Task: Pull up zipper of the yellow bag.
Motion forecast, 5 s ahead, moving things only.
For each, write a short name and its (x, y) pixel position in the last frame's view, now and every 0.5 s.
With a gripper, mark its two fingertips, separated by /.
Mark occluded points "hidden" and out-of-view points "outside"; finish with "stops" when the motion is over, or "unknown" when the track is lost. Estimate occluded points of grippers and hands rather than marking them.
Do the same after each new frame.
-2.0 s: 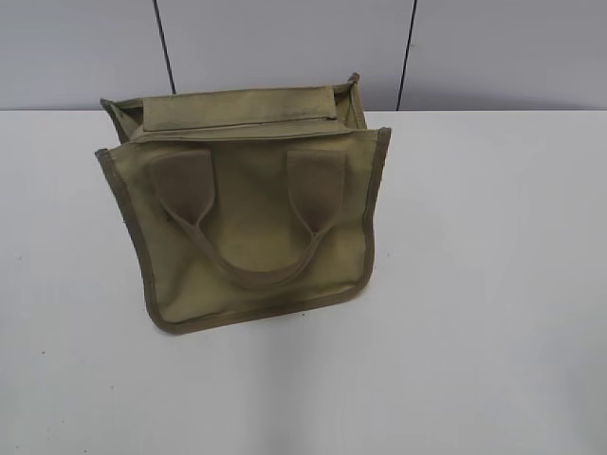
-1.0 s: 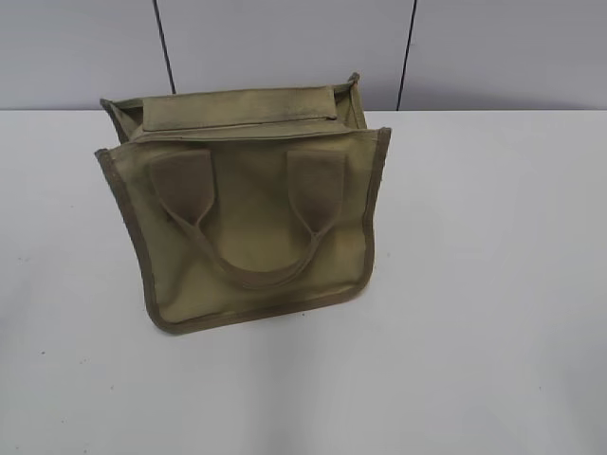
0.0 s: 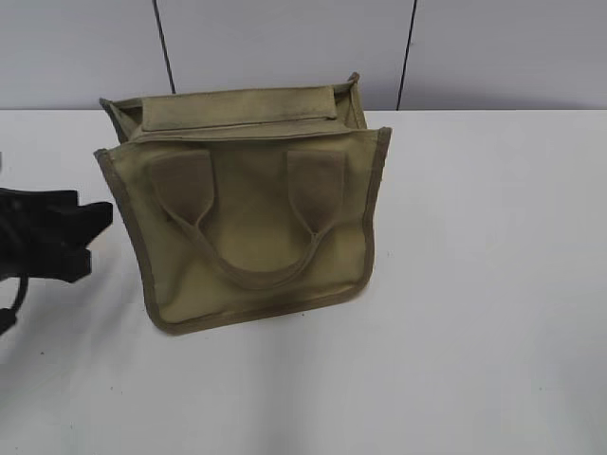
silver zipper pull: hidden hidden hidden hidden (86, 140) (107, 131) (113, 125) (111, 116) (110, 107) (110, 109) (111, 115)
robot's left gripper: (69, 199)/(98, 209) (147, 219)/(169, 229) (152, 211)/(168, 218) (165, 203)/(165, 203) (125, 190)/(125, 190) (80, 139)/(80, 140) (72, 112)/(73, 112) (69, 87)/(69, 87) stops
robot's right gripper: outside outside outside outside outside outside outside (571, 121)/outside (204, 69)/(266, 74) (88, 94)/(126, 94) (95, 114)/(124, 115)

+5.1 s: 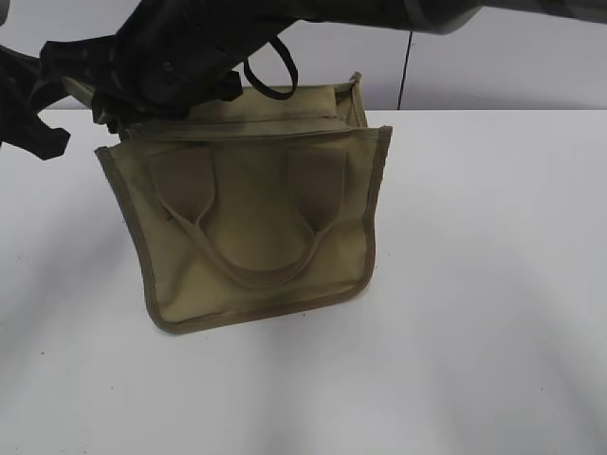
silver zipper pull: (111, 116) (112, 115) (115, 110) (209, 112) (303, 115) (341, 117) stops
robot's left gripper: (68, 82)/(69, 83) (63, 75)/(63, 75) (61, 77)/(61, 78) (41, 115)/(42, 116) (41, 118)/(42, 118) outside/(46, 182) outside outside outside stops
robot's right gripper: (97, 112)/(121, 113) (108, 110)/(108, 110) (113, 95)/(113, 95) (200, 120)/(200, 120) (347, 119)/(347, 119) (340, 122)/(387, 104) (373, 65)/(430, 43) (588, 299)/outside outside stops

